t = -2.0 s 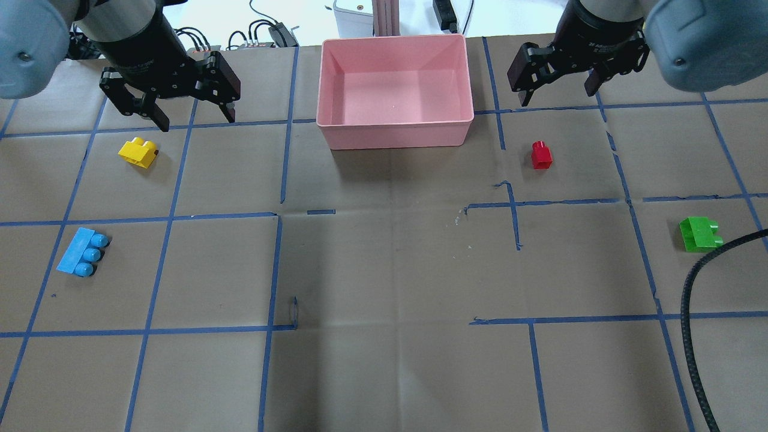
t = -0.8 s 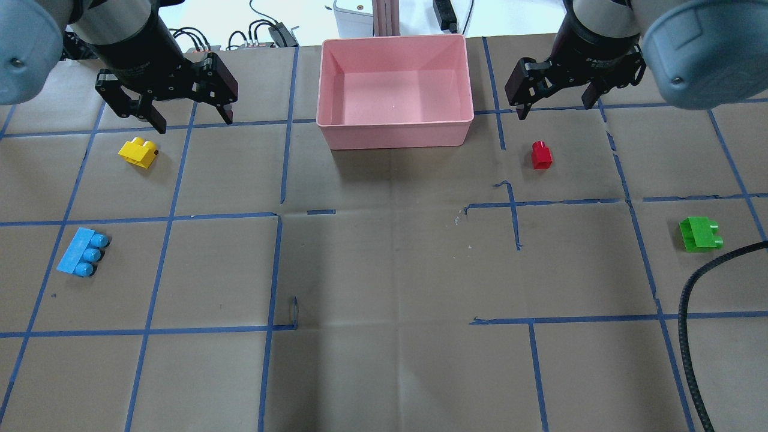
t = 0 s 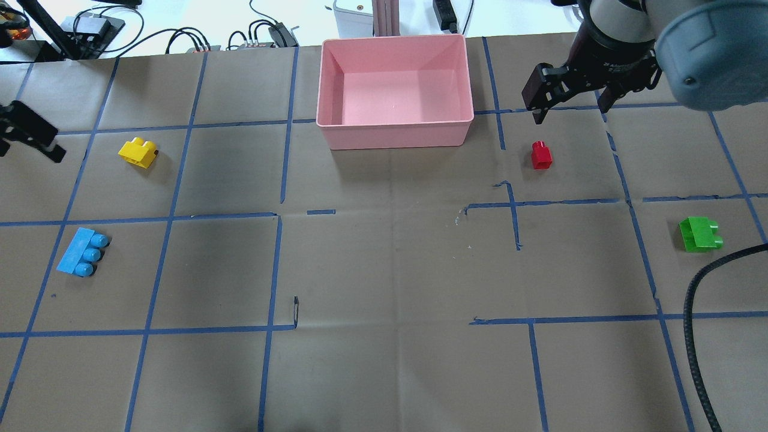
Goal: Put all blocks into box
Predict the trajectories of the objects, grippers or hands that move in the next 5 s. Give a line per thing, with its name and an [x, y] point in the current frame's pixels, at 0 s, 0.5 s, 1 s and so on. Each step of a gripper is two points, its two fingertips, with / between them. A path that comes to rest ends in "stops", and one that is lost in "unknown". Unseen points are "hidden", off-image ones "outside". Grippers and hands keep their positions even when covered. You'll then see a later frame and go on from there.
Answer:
blue block: [83, 252] [83, 252] [83, 252] [83, 252] [83, 252] [83, 252] [83, 252] [82, 251] [79, 248] [70, 233] [57, 191]
green block: [701, 234] [701, 234] [701, 234] [701, 234] [701, 234] [701, 234] [701, 234] [701, 234] [701, 234] [706, 229] [725, 208]
robot's left gripper: [12, 153]/[63, 159] outside outside/[25, 209] [41, 211]/[77, 221] [63, 228]/[96, 237] [72, 235]/[104, 244] [72, 246]/[104, 254] [76, 249]/[105, 257] [83, 250]/[100, 255] [85, 249]/[90, 250] [76, 237]/[79, 238]
robot's right gripper: [539, 119]/[598, 110] [624, 107]/[683, 93] [715, 116]/outside [720, 169]/outside [708, 196]/[761, 192] [688, 205]/[735, 203] [681, 212]/[726, 211] [683, 225]/[728, 224] [680, 231]/[723, 232] [684, 236]/[720, 236] [690, 235]/[720, 235]

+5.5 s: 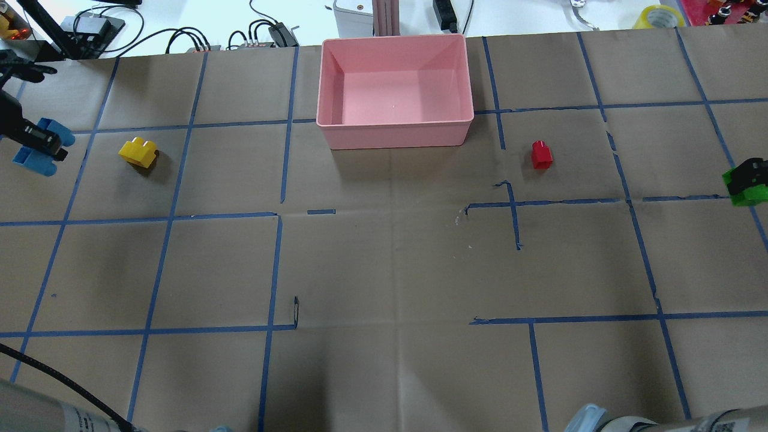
blue block: [43, 146] [138, 124] [233, 102] [328, 80] [341, 88] [353, 97] stops
green block: [746, 186] [700, 156] [654, 126] [607, 97] [551, 79] [494, 61] [441, 45] [409, 64] [399, 97] [412, 110] [412, 110]
robot's left gripper: [64, 157]/[67, 158] [148, 88]/[152, 88] [274, 56]/[278, 56] [336, 74]/[339, 73] [352, 87]/[358, 85] [339, 78]/[369, 66] [264, 44]/[306, 29] [155, 44]/[201, 35] [67, 72]/[113, 63] [39, 91]/[84, 67] [58, 125]/[87, 92]
robot's right gripper: [731, 190]/[764, 188] [738, 121]/outside [673, 103]/[709, 97] [588, 96]/[621, 95] [516, 81]/[547, 84] [473, 63]/[502, 67] [424, 39]/[450, 43] [388, 47]/[413, 48] [384, 56]/[416, 56] [415, 45]/[456, 40] [501, 45]/[549, 37]

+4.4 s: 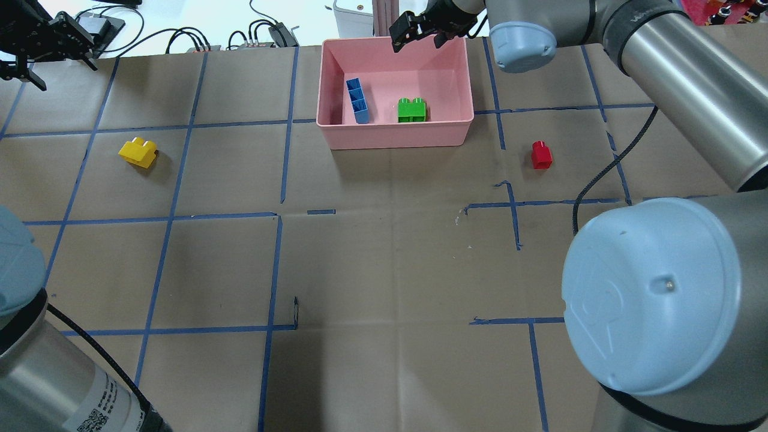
yellow block: [138, 152] [138, 152] [138, 152] [138, 152] [138, 152] [138, 152] [143, 149] [145, 144] [138, 123] [134, 80] [171, 50]
red block: [541, 155] [541, 155] [541, 155] [541, 155] [541, 155] [541, 155] [541, 155] [541, 155] [542, 148] [543, 115] [516, 80]
robot's left gripper: [46, 88]/[92, 68] [46, 115]/[80, 83] [86, 143]/[110, 111] [111, 153]/[132, 122] [128, 158]/[147, 128] [132, 162]/[151, 132] [135, 162]/[152, 134] [143, 159]/[155, 139] [134, 140]/[146, 118] [127, 92]/[140, 68] [169, 61]/[186, 38]
robot's right gripper: [398, 49]/[437, 45] [479, 42]/[525, 35] [528, 69]/[574, 59] [525, 111]/[568, 102] [535, 152]/[575, 146] [533, 160]/[574, 155] [524, 159]/[563, 155] [524, 162]/[550, 159] [531, 159]/[546, 157] [538, 121]/[554, 119] [497, 81]/[513, 80]

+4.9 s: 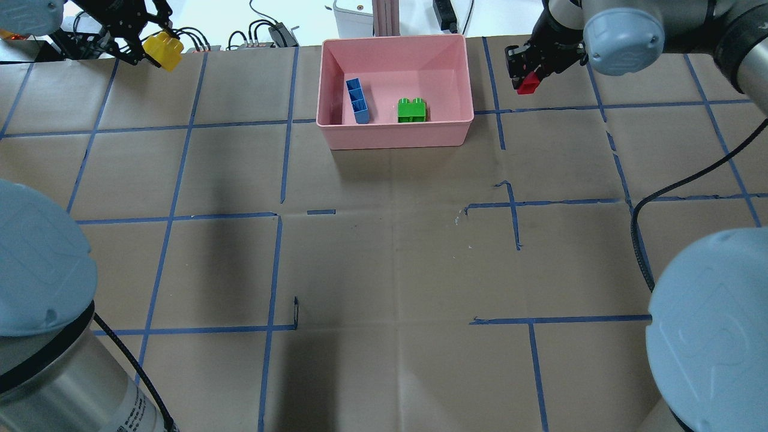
yellow block: [163, 49] [194, 52] [225, 55] [255, 59] [292, 65] [341, 79] [372, 94] [385, 100] stops
red block: [528, 80] [483, 80] [439, 79] [412, 78] [421, 74] stops
robot's left gripper: [158, 64]/[175, 40] [186, 61]/[206, 39] [212, 65]/[236, 48] [247, 68]/[273, 55] [284, 72]/[310, 61] [333, 86]/[359, 77] [347, 85]/[374, 76] [324, 64]/[364, 51] [251, 54]/[299, 45] [203, 106]/[255, 105] [191, 139]/[247, 140]
robot's right gripper: [514, 87]/[530, 86] [433, 69]/[447, 71] [392, 58]/[408, 62] [390, 52]/[428, 59] [416, 43]/[454, 48] [491, 34]/[533, 32] [531, 45]/[582, 39] [528, 90]/[585, 83] [493, 160]/[550, 151] [504, 177]/[562, 167] [515, 168]/[577, 158]

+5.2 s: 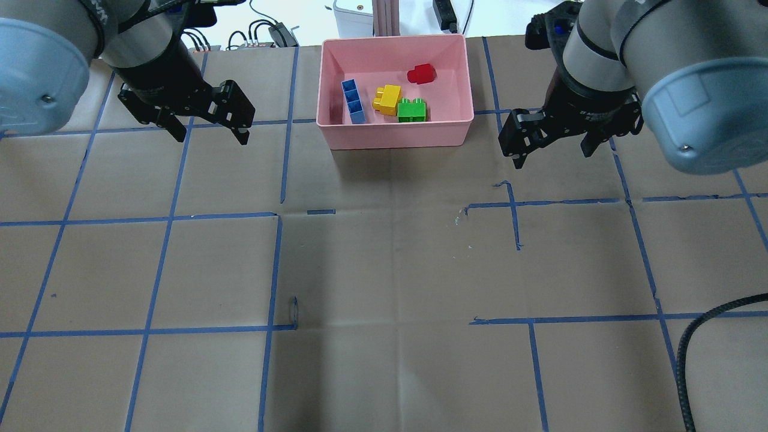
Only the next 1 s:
robot's left gripper: [188, 138]/[245, 139] [180, 127]/[237, 132] [176, 117]/[234, 123]

